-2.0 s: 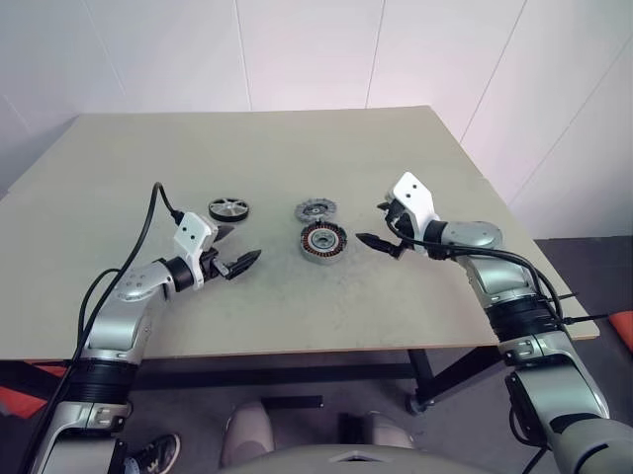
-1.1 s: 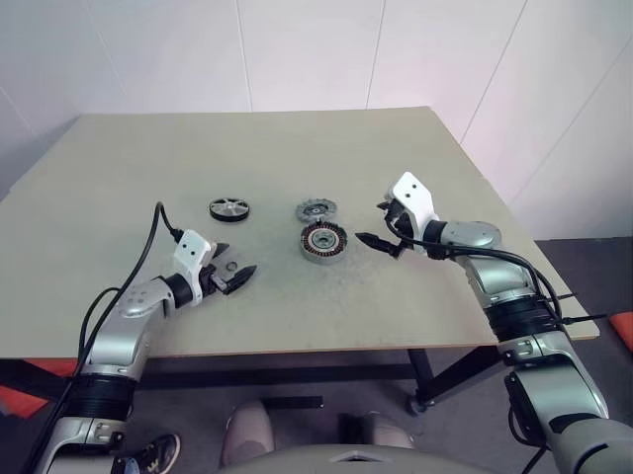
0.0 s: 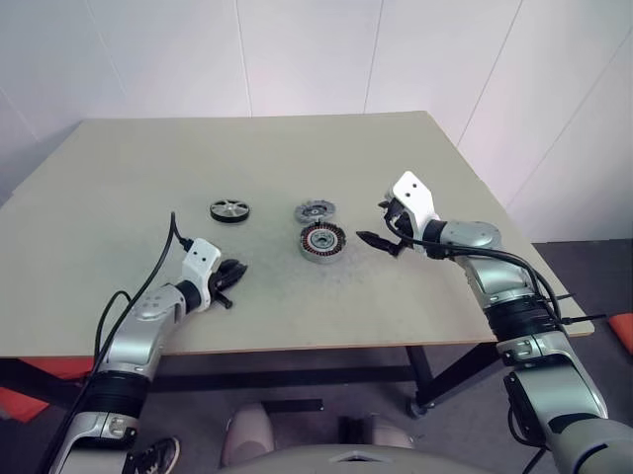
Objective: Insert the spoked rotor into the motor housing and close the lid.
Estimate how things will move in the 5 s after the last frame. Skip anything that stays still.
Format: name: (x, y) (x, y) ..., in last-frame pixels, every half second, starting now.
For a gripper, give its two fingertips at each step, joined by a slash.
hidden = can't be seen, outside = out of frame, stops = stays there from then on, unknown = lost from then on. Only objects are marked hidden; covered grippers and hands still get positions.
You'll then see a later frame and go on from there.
small metal ring: (234, 266) (296, 218) (329, 234) (326, 238) (324, 240) stops
left gripper: (238, 261)/(247, 266) (295, 212)/(303, 218) (335, 227)/(338, 231) (319, 195)/(333, 204) (291, 169)/(311, 179) (251, 195)/(270, 203) (240, 202)/(260, 208) (236, 205)/(257, 211) (233, 207)/(256, 214) stops
right gripper: (355, 232)/(378, 204) (363, 228)/(388, 202) (379, 226)/(405, 203) (371, 223)/(398, 198) (354, 225)/(378, 200) (339, 235)/(352, 219) (332, 246)/(341, 230) (325, 245)/(334, 230) (321, 243)/(330, 229) (331, 230)/(338, 217) (329, 228)/(335, 217)

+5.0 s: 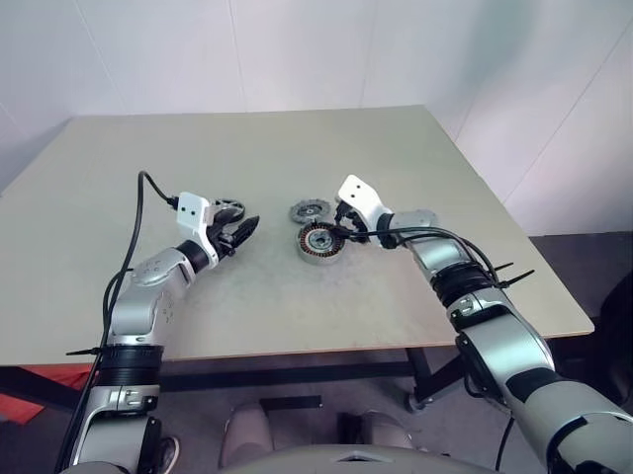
left gripper: (235, 209)/(259, 216) (235, 209)/(258, 216) (234, 209)/(257, 215) (224, 204)/(246, 211) (225, 205)/(248, 211) (225, 205)/(248, 211) (225, 206)/(248, 213) (225, 207)/(247, 214) (225, 207)/(247, 214) (224, 208)/(247, 215) (218, 213)/(242, 217)
right gripper: (329, 228)/(335, 217) (325, 228)/(331, 218) (322, 229)/(327, 220) (315, 242)/(318, 233) (316, 232)/(319, 224) (318, 237)/(322, 228) (321, 219)/(325, 213) (309, 244)/(313, 235) (316, 228)/(320, 221) (314, 237)/(318, 231) (312, 239)/(316, 233)

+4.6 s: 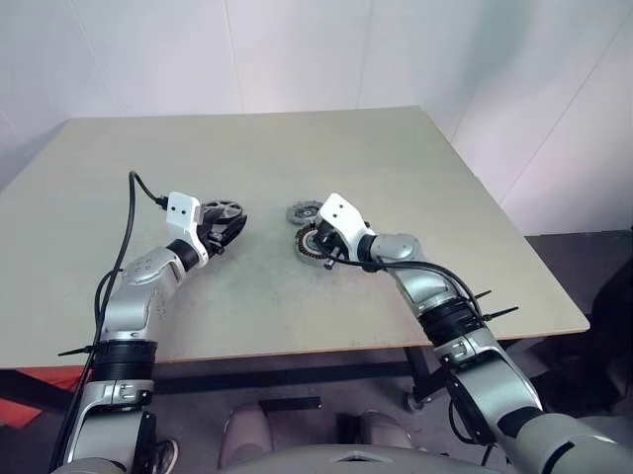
spoked rotor: (223, 211) (221, 212) (221, 212) (223, 211) (225, 211) (229, 211) (268, 211) (309, 217) (331, 225) (344, 228) (357, 230)
left gripper: (224, 208)/(247, 215) (216, 214)/(241, 218) (211, 218)/(235, 220) (213, 219)/(234, 222) (224, 217)/(228, 220) (229, 203)/(234, 208) (267, 201)/(272, 209) (312, 205)/(316, 215) (326, 207)/(329, 216) (309, 195)/(309, 204) (291, 184)/(289, 192)
right gripper: (314, 238)/(318, 232) (311, 240)/(315, 233) (312, 237)/(316, 230) (323, 219)/(327, 212) (332, 210)/(336, 204) (335, 210)/(339, 204) (359, 205)/(363, 199) (392, 203)/(396, 197) (404, 207)/(408, 202) (390, 213)/(396, 209) (377, 219)/(384, 216)

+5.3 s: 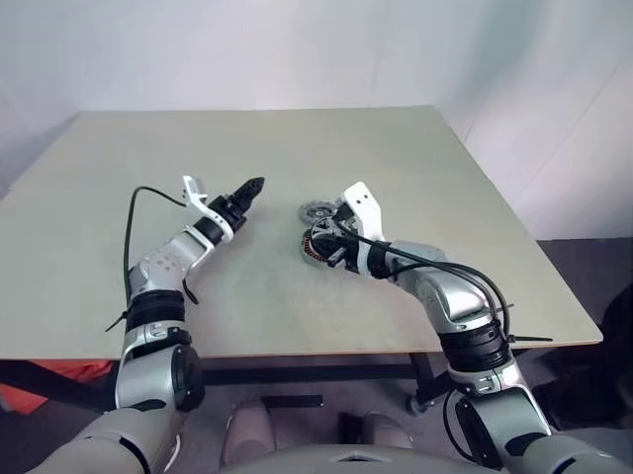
spoked rotor: (329, 235) (326, 240) (325, 242) (325, 242) (322, 241) (318, 241) (315, 241) (314, 232) (304, 218) (293, 228) (285, 244)
motor housing with copper coils: (325, 246) (325, 246) (325, 246) (325, 246) (322, 245) (318, 245) (315, 245) (314, 235) (301, 220) (290, 231) (283, 248)
grey metal lid: (319, 212) (320, 212) (321, 212) (320, 212) (317, 212) (314, 211) (310, 211) (334, 205) (339, 208) (331, 232) (330, 246)
left gripper: (264, 177)/(262, 186) (256, 180)/(254, 188) (254, 185)/(252, 193) (257, 193)/(256, 201) (258, 199)/(257, 207) (257, 203)/(256, 211) (254, 203)/(253, 211) (252, 202)/(251, 210) (254, 204)/(253, 212) (233, 201)/(233, 209) (222, 200)/(222, 208)
right gripper: (313, 240)/(318, 234) (325, 232)/(330, 228) (330, 237)/(334, 233) (340, 236)/(343, 231) (349, 241)/(349, 230) (350, 243)/(348, 225) (338, 249)/(336, 224) (335, 250)/(333, 222) (313, 239)/(310, 208) (292, 248)/(288, 214) (280, 249)/(287, 220)

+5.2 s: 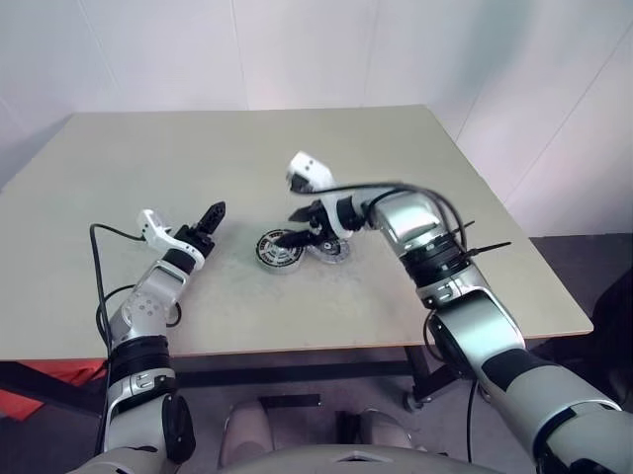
grey metal lid: (328, 247) (334, 246) (335, 244) (335, 241) (326, 233) (333, 245) (334, 245) (328, 241) (313, 227) (290, 225) (283, 235)
left gripper: (225, 201)/(225, 209) (247, 206)/(247, 214) (254, 207)/(253, 214) (253, 207)/(252, 214) (235, 205)/(235, 212) (203, 200)/(203, 207) (215, 204)/(216, 211) stops
right gripper: (274, 242)/(289, 218) (337, 238)/(346, 247) (338, 233)/(346, 245) (332, 224)/(340, 241) (312, 205)/(326, 223) (305, 203)/(322, 219) (330, 233)/(343, 248) (326, 235)/(338, 252) (309, 200)/(321, 221) (283, 172)/(292, 188) (277, 212)/(295, 201)

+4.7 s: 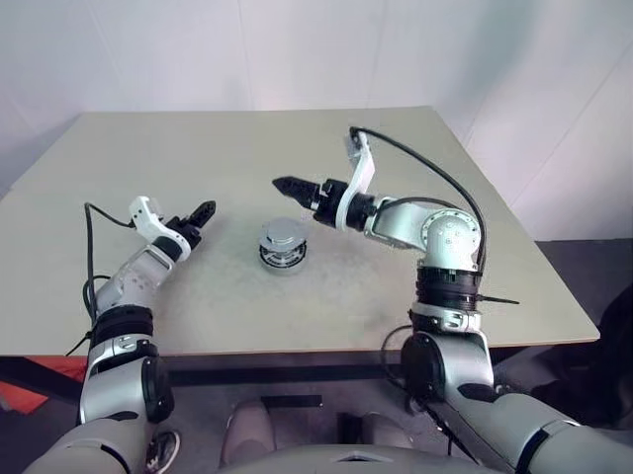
spoked rotor: (283, 250) (283, 250) (281, 250) (280, 251) (280, 251) (289, 248) (292, 249) (294, 251) (293, 251) (295, 247) (297, 247)
motor housing with copper coils: (283, 254) (283, 254) (281, 254) (280, 254) (280, 254) (289, 251) (292, 252) (294, 254) (293, 254) (295, 250) (297, 250)
grey metal lid: (283, 235) (283, 235) (281, 236) (280, 237) (278, 239) (283, 234) (290, 241) (292, 248) (292, 248) (294, 243) (295, 243)
right gripper: (272, 181)/(280, 188) (280, 232)/(305, 209) (271, 237)/(294, 212) (262, 242)/(283, 215) (260, 242)/(279, 216) (269, 235)/(290, 215) (276, 243)/(294, 223) (279, 253)/(296, 231) (278, 251)/(296, 231) (280, 244)/(298, 225) (282, 245)/(300, 226)

